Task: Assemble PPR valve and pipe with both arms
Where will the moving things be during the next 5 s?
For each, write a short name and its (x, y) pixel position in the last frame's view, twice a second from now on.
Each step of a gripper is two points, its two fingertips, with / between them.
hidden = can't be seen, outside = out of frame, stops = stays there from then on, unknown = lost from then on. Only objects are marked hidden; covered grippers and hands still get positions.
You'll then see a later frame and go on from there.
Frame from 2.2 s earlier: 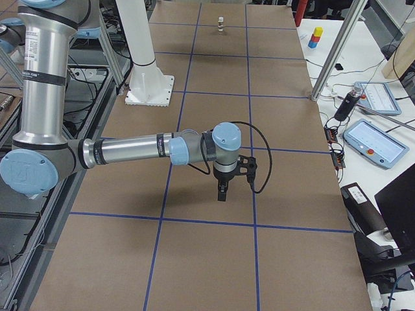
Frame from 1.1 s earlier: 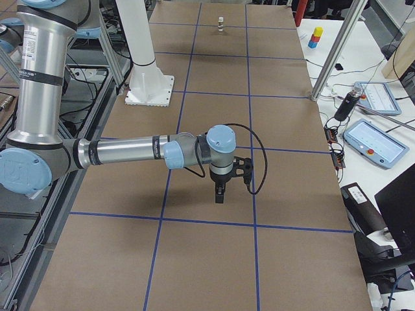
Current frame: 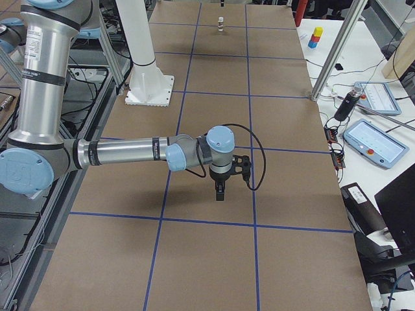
white PPR valve: (220, 24) (220, 24) (220, 24) (220, 24) (221, 24) (221, 24) (224, 24) (227, 34) (228, 55) (229, 73) (230, 83)
robot's left gripper: (223, 2)/(222, 7) (222, 9)/(221, 14) (222, 14)/(220, 19) (222, 16)/(220, 22) (223, 17)/(221, 22) (222, 20)/(221, 22) (224, 18)/(224, 20) (229, 26)/(230, 28) (227, 51)/(228, 54) (228, 71)/(230, 74) (230, 80)/(233, 83)

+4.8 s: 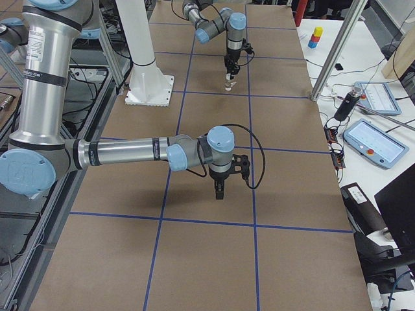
white PPR valve: (230, 82) (231, 84) (232, 87) stops
robot's left gripper: (229, 76)/(231, 80) (231, 82)/(234, 85) (232, 82)/(236, 86) (233, 82)/(236, 86) (233, 82)/(236, 86) (233, 83)/(236, 86) (233, 83)/(236, 86) (233, 83)/(236, 86) (231, 81)/(238, 87) (228, 73)/(236, 81) (222, 57)/(227, 63)
robot's right gripper: (219, 176)/(219, 196) (219, 176)/(219, 196) (219, 176)/(219, 196) (218, 176)/(219, 196) (218, 176)/(219, 196) (218, 176)/(219, 196) (218, 176)/(219, 196) (218, 176)/(219, 196) (218, 176)/(219, 196) (219, 171)/(220, 190) (214, 149)/(214, 167)

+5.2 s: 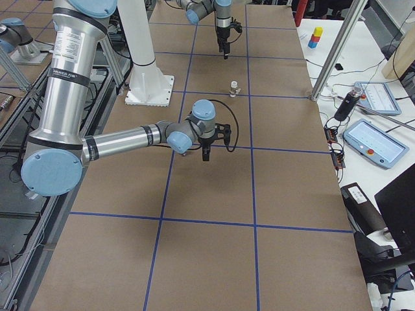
small metal pipe fitting: (184, 153) (184, 153) (184, 153) (184, 153) (184, 153) (184, 153) (184, 153) (191, 146) (198, 138) (210, 120) (223, 100)
robot's left gripper: (221, 54)/(226, 60) (220, 50)/(223, 57) (220, 50)/(223, 57) (220, 50)/(223, 57) (220, 50)/(223, 57) (220, 50)/(223, 57) (220, 50)/(223, 57) (220, 50)/(223, 57) (220, 47)/(221, 54) (223, 38)/(223, 46) (224, 34)/(223, 41)
robot's right gripper: (209, 143)/(208, 160) (190, 137)/(191, 152) (185, 139)/(187, 152) (183, 143)/(185, 155) (182, 144)/(184, 156) (182, 145)/(183, 156) (182, 149)/(183, 153) (184, 146)/(184, 150) (195, 135)/(195, 140) (216, 103)/(216, 106) (230, 78)/(229, 81)

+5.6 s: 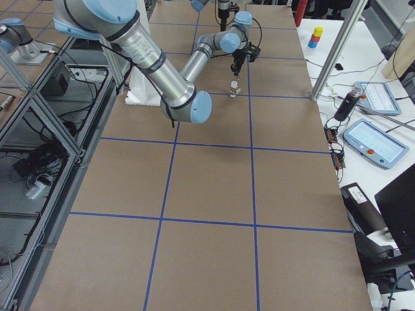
robot's right gripper: (238, 73)/(235, 76) (236, 75)/(234, 77) (235, 76)/(233, 79) (234, 77)/(232, 80) (234, 78)/(232, 80) (234, 78)/(232, 81) (235, 78)/(233, 81) (235, 78)/(233, 81) (235, 79)/(233, 82) stops

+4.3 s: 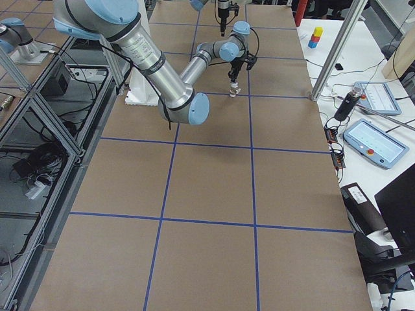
robot's left gripper: (224, 31)/(223, 37) (224, 30)/(223, 37) (224, 31)/(223, 37) (225, 29)/(224, 35) (227, 22)/(225, 29) (232, 7)/(230, 14) outside/(229, 3) outside/(229, 1) stops
robot's right gripper: (234, 79)/(232, 82) (235, 78)/(232, 83) (237, 75)/(230, 84) (234, 84)/(228, 96) (229, 117)/(227, 132) (224, 160)/(225, 178) (223, 182)/(225, 202) (228, 184)/(229, 206) (232, 173)/(232, 194) stops

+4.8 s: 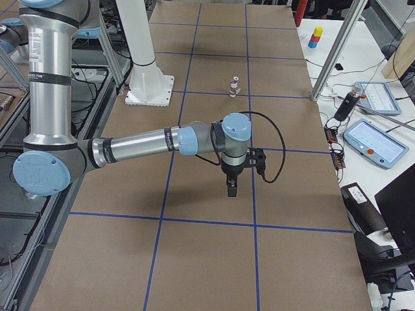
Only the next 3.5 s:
robot's left gripper: outside/(230, 1) outside outside outside outside stops

